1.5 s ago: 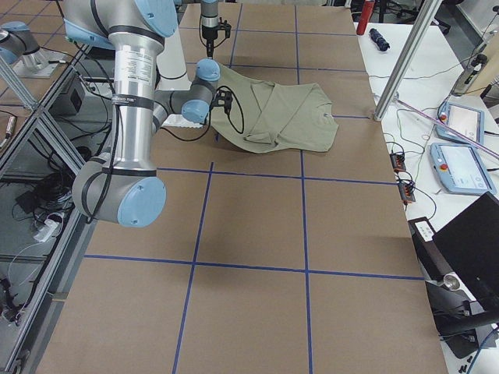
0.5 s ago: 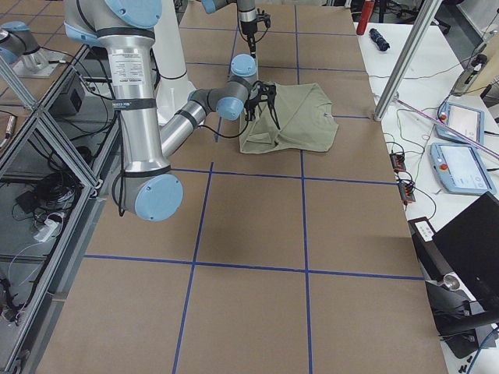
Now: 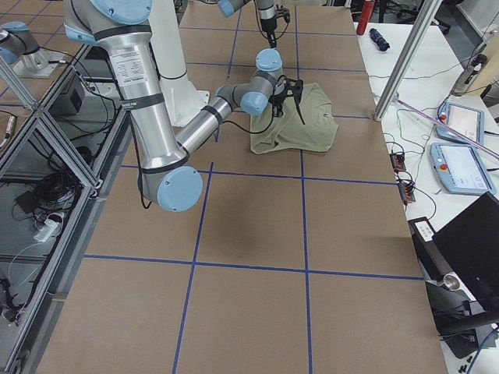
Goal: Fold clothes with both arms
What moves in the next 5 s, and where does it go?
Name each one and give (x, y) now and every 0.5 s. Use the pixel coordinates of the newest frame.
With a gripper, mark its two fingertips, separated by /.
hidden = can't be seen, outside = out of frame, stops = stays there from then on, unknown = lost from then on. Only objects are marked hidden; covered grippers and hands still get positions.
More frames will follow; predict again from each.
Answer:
robot's left gripper: (276, 53)/(276, 54) (297, 59)/(297, 59) (306, 68)/(306, 68) (309, 69)/(309, 70) (312, 71)/(312, 72) (313, 72)/(313, 72) (312, 71)/(315, 74) (310, 67)/(316, 74) stops
robot's right gripper: (284, 113)/(284, 114) (307, 119)/(307, 120) (319, 133)/(319, 134) (326, 140)/(326, 141) (328, 137)/(328, 138) (324, 138)/(324, 138) (326, 134)/(323, 143) (315, 126)/(311, 143) (287, 136)/(284, 153) (274, 140)/(271, 156) (270, 144)/(269, 152)

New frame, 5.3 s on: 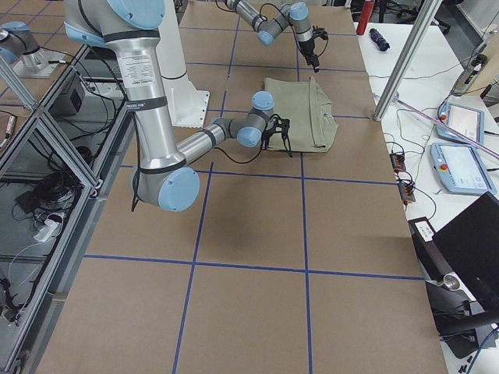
olive green shirt: (300, 116) (282, 126) (264, 134) (245, 141) (240, 143) (240, 143) (240, 143) (240, 143) (250, 137) (266, 127) (281, 118)
robot's left gripper: (309, 66)/(315, 73) (309, 65)/(315, 72) (309, 65)/(315, 71) (305, 69)/(311, 75) (276, 82)/(281, 88) (243, 97)/(249, 103) (241, 99)/(246, 105) (246, 101)/(249, 104) (253, 99)/(253, 100) (275, 88)/(275, 88) (303, 85)/(304, 86)
robot's right gripper: (266, 147)/(266, 148) (243, 150)/(243, 151) (198, 150)/(198, 150) (175, 140)/(173, 146) (204, 120)/(199, 137) (228, 115)/(223, 133) (231, 114)/(226, 132) stops

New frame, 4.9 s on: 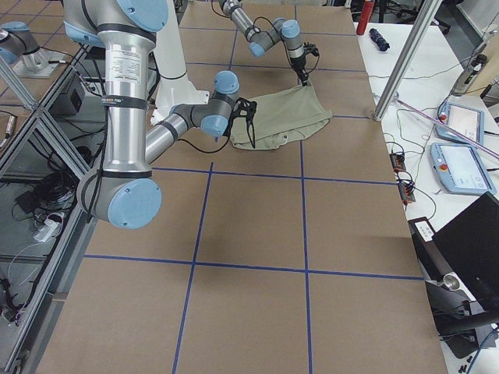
robot's left gripper: (300, 84)/(300, 85) (322, 93)/(323, 94) (332, 98)/(333, 99) (334, 84)/(338, 92) (321, 76)/(324, 84) (296, 67)/(298, 75) (281, 68)/(283, 76) (279, 69)/(281, 77) (277, 71)/(279, 79) stops
robot's right gripper: (234, 116)/(229, 134) (235, 116)/(230, 134) (238, 118)/(233, 136) (244, 116)/(240, 134) (251, 110)/(252, 125) (249, 109)/(254, 122) (240, 115)/(246, 123) (241, 118)/(246, 123) stops

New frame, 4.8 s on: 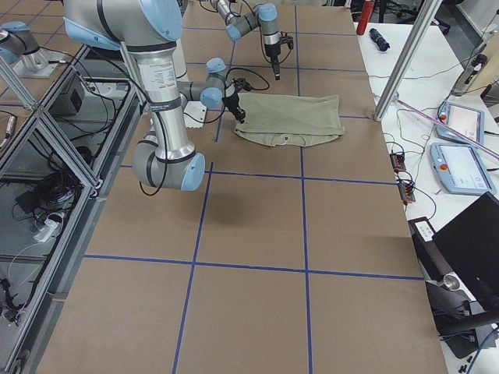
olive green shirt: (289, 119) (289, 119) (289, 119) (289, 119) (286, 121) (278, 124) (274, 126) stops
robot's right gripper: (239, 120)/(243, 123) (239, 121)/(242, 124) (241, 120)/(241, 120) (242, 124)/(242, 124) (227, 140)/(227, 141) (224, 138)/(224, 140) (241, 122)/(239, 135) (262, 117)/(263, 131) (276, 128)/(280, 140) (284, 137)/(290, 148) (284, 139)/(290, 150)

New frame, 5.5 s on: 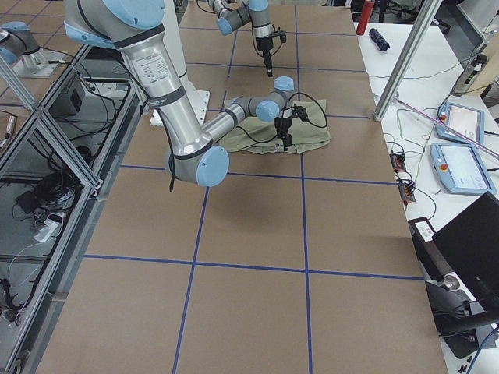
robot's left gripper: (269, 71)/(270, 77) (268, 72)/(270, 77) (268, 72)/(270, 78) (268, 72)/(270, 78) (268, 72)/(270, 78) (268, 72)/(270, 77) (268, 72)/(270, 78) (264, 75)/(266, 80) (238, 89)/(242, 94) (230, 98)/(234, 104) (232, 104)/(236, 109)
robot's right gripper: (280, 138)/(286, 150) (282, 141)/(288, 153) (289, 149)/(297, 161) (300, 135)/(308, 147) (302, 137)/(310, 148) (303, 141)/(311, 152) (312, 148)/(321, 159) (317, 141)/(325, 153) (296, 126)/(302, 142) (288, 120)/(291, 137) (288, 121)/(291, 138)

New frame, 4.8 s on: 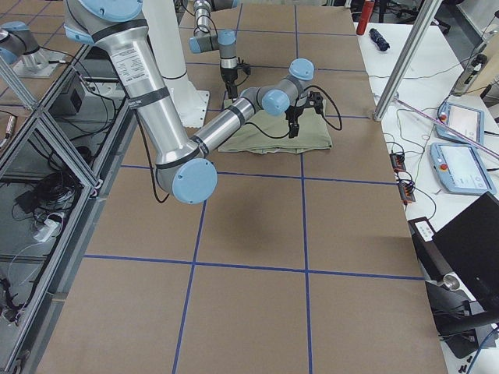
robot's right gripper: (288, 121)/(291, 137) (287, 122)/(290, 138) (287, 122)/(290, 139) (287, 123)/(290, 140) (286, 123)/(289, 140) (286, 123)/(289, 140) (282, 123)/(282, 139) (264, 120)/(260, 135) (247, 119)/(238, 133) (238, 127)/(227, 139) (236, 135)/(224, 146)

